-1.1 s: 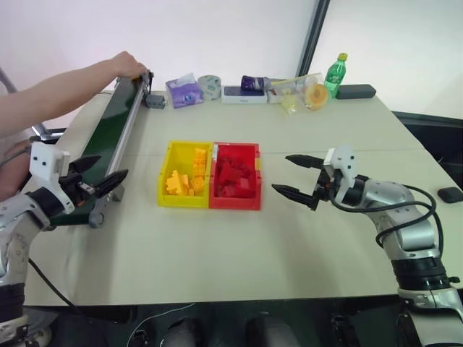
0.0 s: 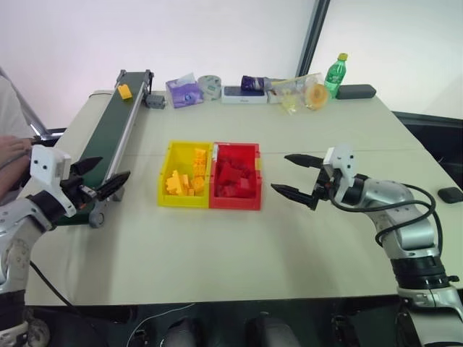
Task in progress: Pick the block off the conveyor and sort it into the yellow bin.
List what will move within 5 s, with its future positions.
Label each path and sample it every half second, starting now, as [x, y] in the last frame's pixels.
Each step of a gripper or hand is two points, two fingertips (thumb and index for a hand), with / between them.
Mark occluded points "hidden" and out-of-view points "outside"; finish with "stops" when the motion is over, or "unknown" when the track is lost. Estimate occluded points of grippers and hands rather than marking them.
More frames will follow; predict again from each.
yellow toy block: [124, 92] [120, 102] [115, 112] [112, 124] [110, 136] [103, 145] [99, 149] [94, 157] [88, 167] [107, 151] [127, 134]
left gripper: [103, 158]/[130, 172] [75, 158]/[108, 167] [59, 155]/[94, 159] [72, 149]/[104, 151] [89, 142]/[119, 143] [91, 143]/[114, 141] [85, 153]/[102, 150] [74, 167]/[93, 164] [79, 168]/[101, 166] [100, 150]/[122, 149] [122, 131]/[143, 132]
right gripper: [284, 156]/[271, 185] [273, 152]/[261, 182] [268, 151]/[257, 181] [268, 152]/[256, 182] [268, 154]/[256, 183] [268, 155]/[257, 185] [271, 154]/[259, 184] stops
human hand: [27, 142]/[32, 149] [27, 141]/[33, 146] [27, 141]/[33, 146] [30, 139]/[36, 144] [34, 136]/[40, 141] stops

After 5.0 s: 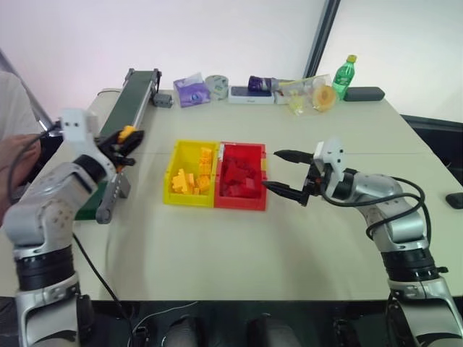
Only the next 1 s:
yellow toy block: [127, 134] [188, 156] [200, 176]
left gripper: [122, 131]/[143, 132] [181, 146]/[199, 149] [183, 137]/[207, 144]

